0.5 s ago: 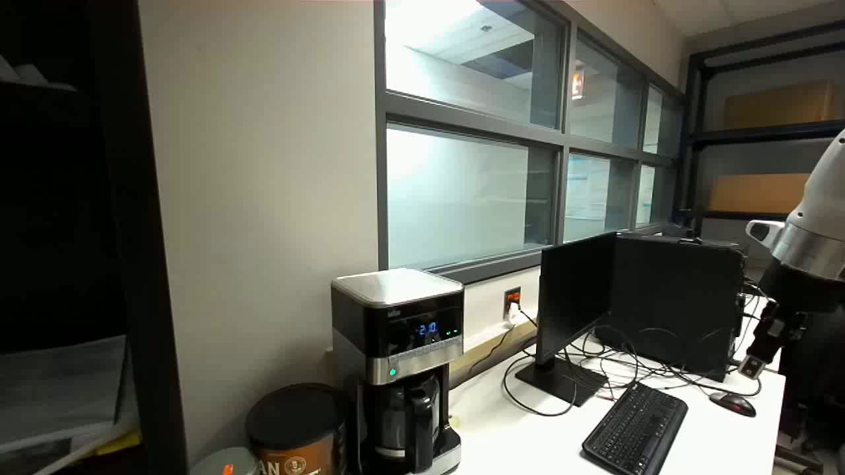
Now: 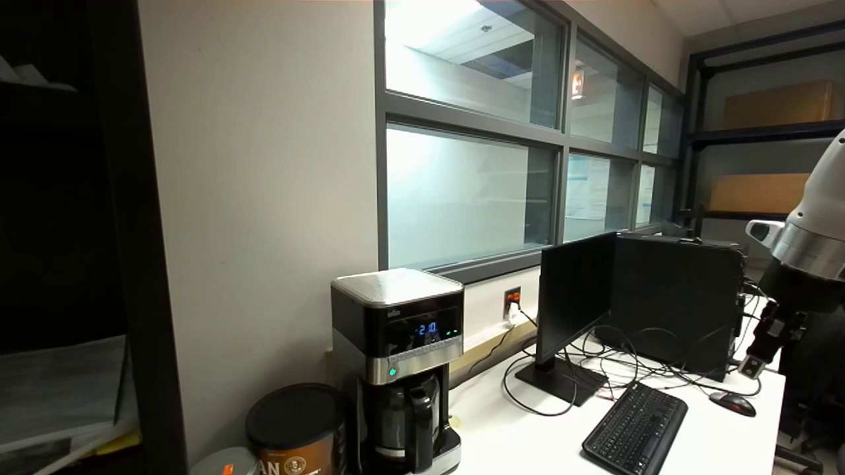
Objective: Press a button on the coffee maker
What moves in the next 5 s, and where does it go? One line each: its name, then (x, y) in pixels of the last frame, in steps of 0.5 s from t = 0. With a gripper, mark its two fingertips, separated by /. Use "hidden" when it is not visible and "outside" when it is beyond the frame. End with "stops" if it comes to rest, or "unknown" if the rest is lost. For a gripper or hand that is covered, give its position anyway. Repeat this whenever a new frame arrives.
gripper: (761, 349)/(746, 374) (757, 349)/(743, 376) (711, 351)/(703, 382) (641, 353)/(639, 379) (575, 365)/(575, 370) (523, 357)/(523, 358) (484, 356)/(484, 357) (462, 351)/(462, 351) (457, 349)/(457, 350) (455, 349)/(455, 350) (461, 359)/(461, 359)

